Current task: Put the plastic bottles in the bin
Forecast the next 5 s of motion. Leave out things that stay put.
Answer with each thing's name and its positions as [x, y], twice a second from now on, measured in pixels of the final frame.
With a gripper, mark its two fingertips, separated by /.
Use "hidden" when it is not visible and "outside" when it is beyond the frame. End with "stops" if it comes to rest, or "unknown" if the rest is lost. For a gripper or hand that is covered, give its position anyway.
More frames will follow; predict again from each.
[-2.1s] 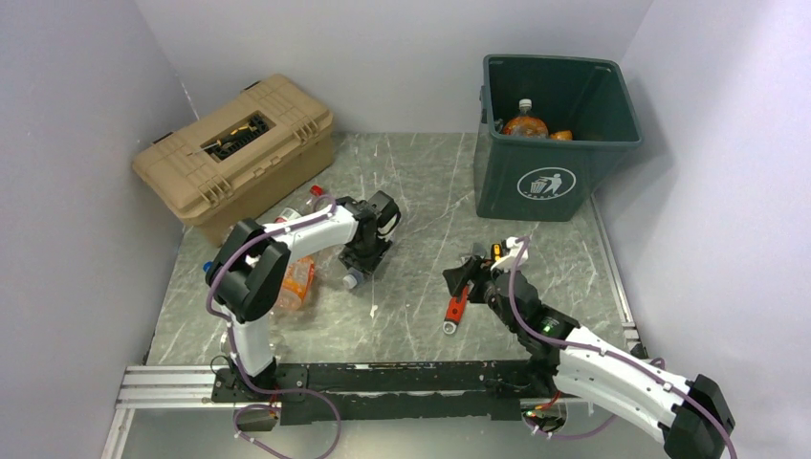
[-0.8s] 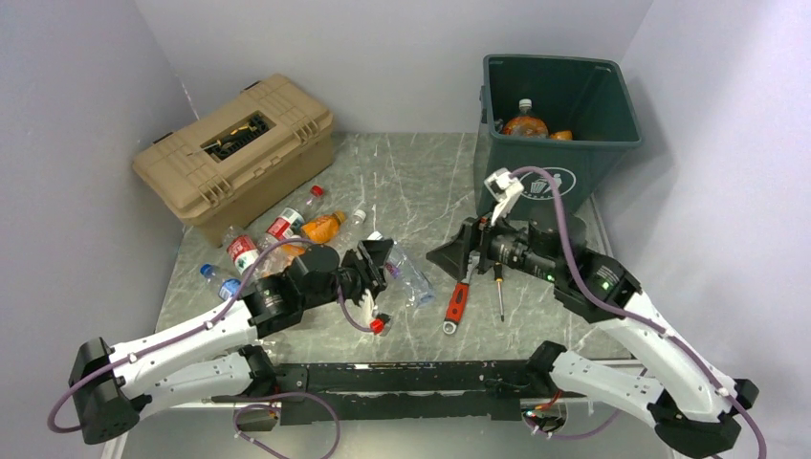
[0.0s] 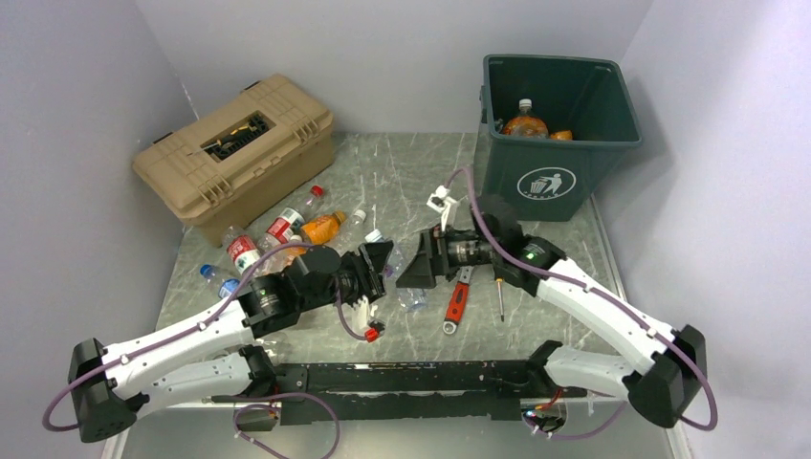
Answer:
clear bottle with white cap and purple label: [400, 271] [402, 268] [416, 255] [439, 241] [438, 241] [428, 247] [425, 252] [419, 251] [413, 250] [413, 256] [412, 263]
robot's left gripper: [391, 246]/[381, 254] [390, 245]/[380, 254] [385, 215]/[382, 250] [379, 194]/[407, 221] [421, 230]/[429, 250] [428, 235]/[434, 256] [434, 253]/[435, 257] [424, 249]/[425, 252] [420, 252]/[421, 257] [416, 263]/[417, 267] [417, 266]/[418, 270]
robot's right gripper: [397, 282]/[411, 273] [395, 283]/[401, 280] [422, 255]/[429, 251] [435, 256]/[442, 251] [430, 253]/[435, 247] [419, 260]/[422, 253] [420, 265]/[421, 259] [422, 278]/[435, 257] [441, 229]/[461, 206] [414, 226]/[432, 204] [398, 225]/[408, 214]

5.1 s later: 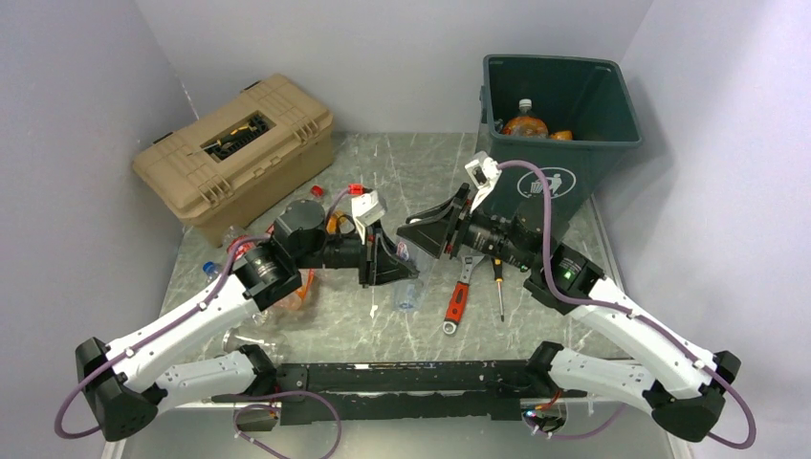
clear bottle with white cap and purple label: [412, 265] [454, 212] [502, 151] [549, 93] hidden [579, 132] stops
robot's left gripper: [416, 267]/[417, 271] [377, 229]/[395, 263] [315, 217]/[350, 239] [276, 217]/[317, 231] [265, 219]/[310, 228] [260, 222]/[305, 227] [307, 218]/[347, 232] [329, 225]/[362, 236] [328, 237]/[358, 249] [331, 252]/[355, 263] [337, 245]/[352, 252]
robot's right gripper: [401, 225]/[407, 219] [465, 147]/[479, 141] [583, 13]/[601, 20] [585, 43]/[597, 51] [549, 66]/[579, 82] [492, 81]/[527, 85] [423, 249]/[447, 244] [430, 276]/[452, 274] stops

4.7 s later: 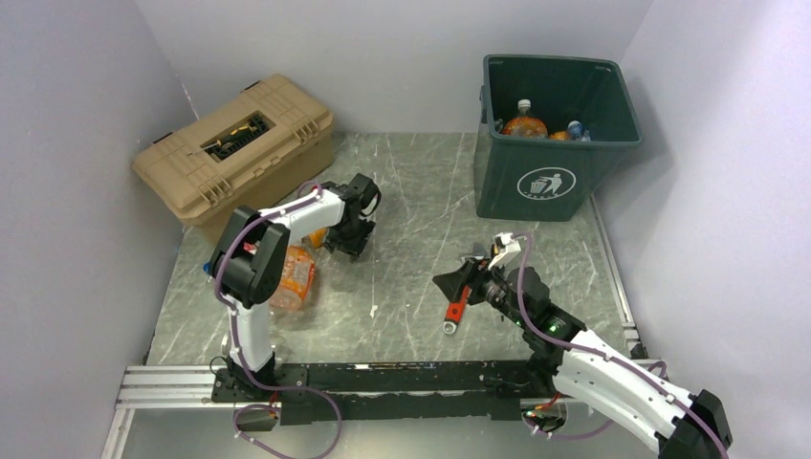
clear bottle with blue-and-white cap: [342, 237] [353, 230] [362, 227] [357, 236] [358, 237] [359, 239] [398, 222] [491, 142] [538, 92] [540, 96] [506, 116]
robot's left gripper: [334, 253]/[352, 261] [341, 232]/[357, 238] [362, 247]/[371, 261] [367, 251]/[373, 269] [367, 251]/[373, 270] [366, 253]/[372, 271] [353, 232]/[373, 267] [342, 229]/[367, 257] [339, 229]/[365, 256] [336, 227]/[364, 252] [332, 227]/[361, 250]
robot's right gripper: [435, 276]/[455, 273] [435, 271]/[455, 265] [415, 245]/[427, 226] [370, 227]/[392, 205] [363, 218]/[381, 202] [359, 216]/[368, 208] [390, 202]/[402, 193] [493, 99]/[513, 95] [579, 29]/[599, 35] [569, 41]/[585, 47] [521, 82]/[534, 86]

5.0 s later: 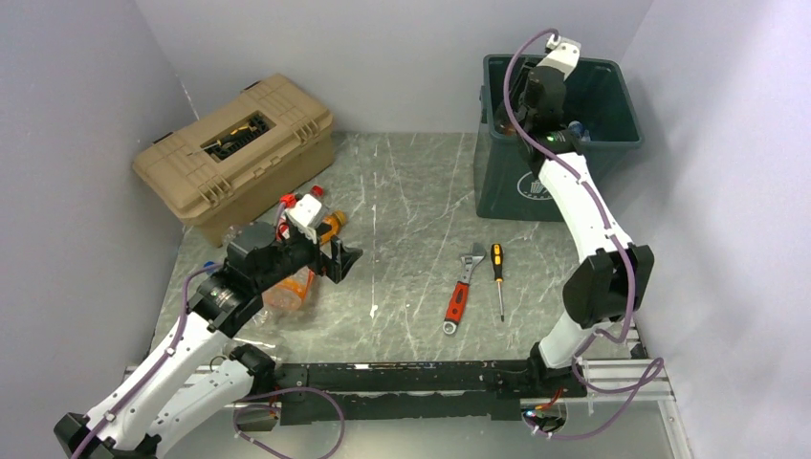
small orange juice bottle: [324, 228] [324, 228] [324, 228] [324, 228] [324, 228] [324, 228] [324, 228] [324, 229] [330, 226] [345, 211] [357, 231]
robot's left gripper: [332, 227]/[361, 250] [332, 228]/[362, 251] [332, 228]/[362, 251] [319, 224]/[353, 242] [310, 236]/[345, 247] [318, 218]/[351, 232] [310, 215]/[341, 230] [311, 225]/[337, 239] [316, 231]/[334, 240] [328, 209]/[348, 218] [360, 237]/[369, 255]
robot's right gripper: [520, 82]/[533, 87] [514, 91]/[532, 97] [518, 73]/[547, 84] [453, 129]/[478, 122] [418, 264]/[437, 254] [422, 283]/[441, 274] [433, 283]/[450, 274] [437, 287]/[455, 279] [437, 288]/[455, 281] [433, 268]/[452, 259] [403, 253]/[422, 230]

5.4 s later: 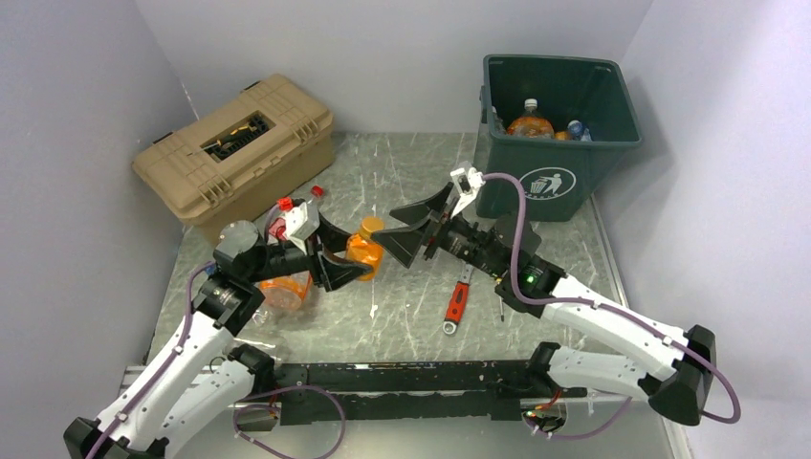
small orange juice bottle: [365, 250] [364, 250] [364, 251] [366, 251] [393, 229] [494, 126] [547, 76] hidden hidden hidden hidden
robot's left gripper: [366, 244]/[372, 266] [366, 246]/[372, 268] [365, 246]/[372, 269] [363, 246]/[372, 271] [351, 232]/[368, 267] [344, 226]/[365, 258] [341, 226]/[364, 257] [341, 226]/[365, 257] [340, 226]/[365, 255] [311, 216]/[346, 231] [276, 223]/[317, 225]
robot's right gripper: [371, 233]/[389, 211] [353, 242]/[370, 221] [354, 238]/[370, 222] [353, 235]/[364, 225] [379, 206]/[394, 195] [551, 81]/[578, 82] [609, 59]/[628, 71] [617, 77]/[631, 90] [582, 84]/[611, 107] [519, 48]/[556, 63] [440, 191]/[468, 187]

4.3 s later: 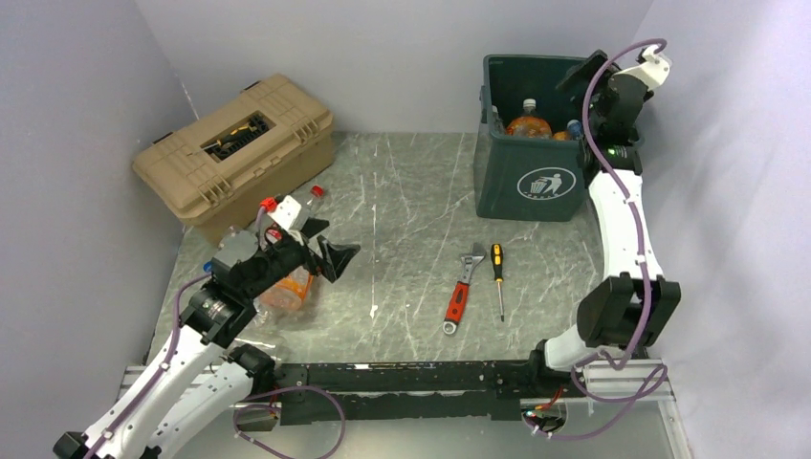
large crushed bottle with orange label: [289, 279] [289, 279] [293, 279] [301, 280] [324, 279] [344, 276] [353, 273] [355, 273] [355, 273] [356, 273] [349, 277]
robot's left gripper: [329, 222]/[358, 245] [282, 216]/[323, 219] [274, 230]/[314, 232] [268, 273]/[304, 265] [302, 281]/[332, 276] [315, 276]/[340, 270] [327, 271]/[337, 268] [313, 266]/[347, 258] [321, 239]/[346, 231] [327, 240]/[348, 234] [340, 245]/[351, 242]
robot's right gripper: [570, 68]/[601, 92] [461, 129]/[492, 126] [439, 242]/[465, 240] [423, 253]/[446, 248] [419, 257]/[442, 252] [416, 259]/[440, 255] [415, 261]/[439, 257] [404, 269]/[428, 265] stops

